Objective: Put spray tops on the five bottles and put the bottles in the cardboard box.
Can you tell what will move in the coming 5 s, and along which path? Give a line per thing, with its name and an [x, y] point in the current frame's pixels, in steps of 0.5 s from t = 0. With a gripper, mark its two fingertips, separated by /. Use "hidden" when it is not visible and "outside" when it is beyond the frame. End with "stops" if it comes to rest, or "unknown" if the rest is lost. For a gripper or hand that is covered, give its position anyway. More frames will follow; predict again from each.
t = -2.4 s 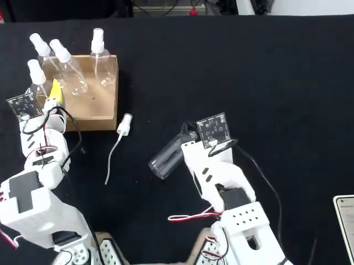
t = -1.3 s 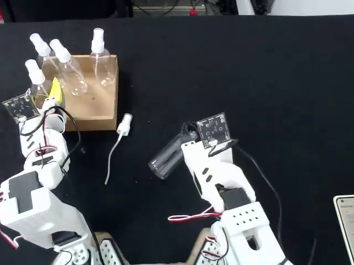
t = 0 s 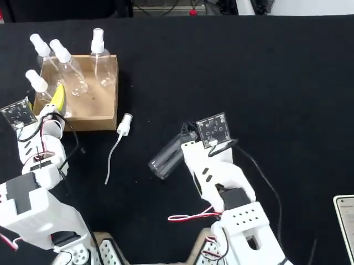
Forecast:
clear plastic bottle: [173, 155] [173, 155] [173, 155] [173, 155] [173, 155] [173, 155] [173, 155] [173, 155] [165, 156] [152, 158] [140, 160]
left gripper: [27, 97]/[61, 83] [26, 98]/[61, 83] [26, 99]/[60, 83] [34, 106]/[70, 94] [49, 117]/[87, 113] [63, 128]/[103, 133] [101, 137]/[135, 148] [144, 145]/[170, 162] [154, 149]/[175, 169] [141, 152]/[161, 171] [129, 155]/[146, 174]
right gripper: [184, 124]/[189, 122] [184, 124]/[189, 122] [184, 124]/[189, 122] [188, 123]/[192, 121] [194, 121]/[199, 120] [201, 120]/[205, 118] [204, 121]/[209, 120] [207, 123]/[212, 122] stops

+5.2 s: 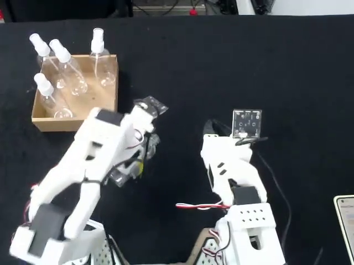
clear plastic bottle: [134, 161] [135, 167] [136, 174] [137, 176] [137, 175] [128, 172] [96, 166] [82, 170] [76, 174] stops
left gripper: [124, 156]/[140, 175] [130, 156]/[149, 174] [136, 157]/[157, 174] [137, 158]/[158, 173] [136, 159]/[154, 172] [128, 156]/[148, 166] [93, 146]/[117, 152] [73, 150]/[99, 153] [63, 156]/[90, 157] stops
right gripper: [209, 120]/[213, 119] [209, 120]/[213, 119] [209, 120]/[213, 119] [209, 120]/[213, 119] [209, 120]/[213, 119] [206, 121]/[210, 120] [193, 125]/[197, 123] [169, 130]/[174, 128] [144, 136]/[151, 133] [128, 140]/[145, 134] [117, 135]/[138, 128]

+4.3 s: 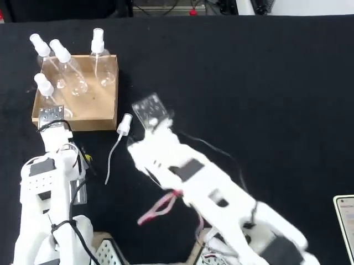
white spray top with tube: [118, 145] [118, 145] [118, 145] [118, 145] [117, 144] [117, 144] [117, 143] [117, 140] [113, 139] [112, 139] [108, 137]
right gripper: [129, 139]/[138, 135] [121, 137]/[140, 130] [119, 133]/[141, 128] [122, 130]/[145, 129] [119, 126]/[140, 126] [118, 125]/[134, 125] [120, 125]/[130, 128] [129, 129]/[135, 134] [128, 140]/[133, 134] [129, 145]/[133, 135] [126, 145]/[132, 136]

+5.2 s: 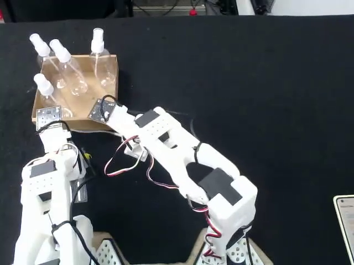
white spray top with tube: [106, 136] [140, 137] [160, 135] [171, 130] [176, 130] [175, 135] [175, 135] [177, 131] [181, 127] [181, 131] [181, 131]
right gripper: [124, 145]/[131, 136] [158, 147]/[163, 138] [176, 146]/[182, 137] [184, 142]/[192, 133] [186, 143]/[195, 135] [192, 148]/[201, 137] [191, 148]/[200, 137] [193, 142]/[203, 130] [196, 132]/[210, 122] [178, 135]/[202, 126] [158, 138]/[184, 131]

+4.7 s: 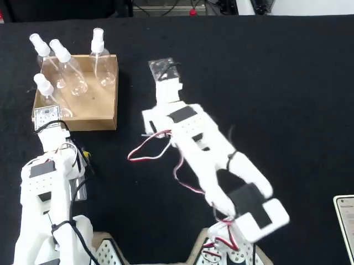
white spray top with tube: [181, 131] [181, 131] [189, 145] [191, 143] [191, 143] [198, 142] [213, 144] [215, 147] [218, 147] [219, 148] [215, 145]
right gripper: [162, 136]/[188, 127] [155, 139]/[182, 134] [183, 141]/[206, 130] [194, 125]/[216, 130] [196, 121]/[211, 130] [196, 122]/[208, 125] [200, 131]/[212, 125] [204, 139]/[215, 132] [207, 139]/[218, 132] [208, 139]/[219, 132] [204, 136]/[215, 129]

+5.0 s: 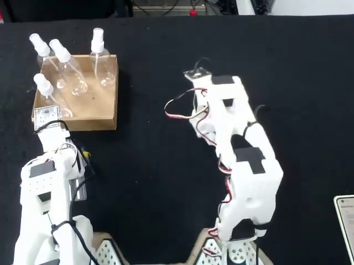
clear plastic bottle: [76, 172] [76, 172] [81, 168] [92, 147] [136, 143] [153, 141] stops
white spray top with tube: [215, 145] [222, 149] [229, 127] [236, 116] [229, 95] [206, 69] [187, 58] [177, 68] [174, 76] [169, 71] [178, 64]
left gripper: [64, 154]/[90, 154] [64, 154]/[90, 154] [68, 150]/[97, 152] [79, 129]/[112, 134] [131, 120]/[161, 133] [152, 117]/[180, 132] stops
right gripper: [204, 136]/[215, 129] [211, 140]/[222, 133] [219, 108]/[232, 103] [227, 94]/[242, 91] [222, 71]/[241, 74] [197, 47]/[221, 50] [177, 37]/[204, 38] [166, 46]/[192, 46] [162, 55]/[188, 55] [157, 51]/[185, 50] [168, 43]/[196, 42]

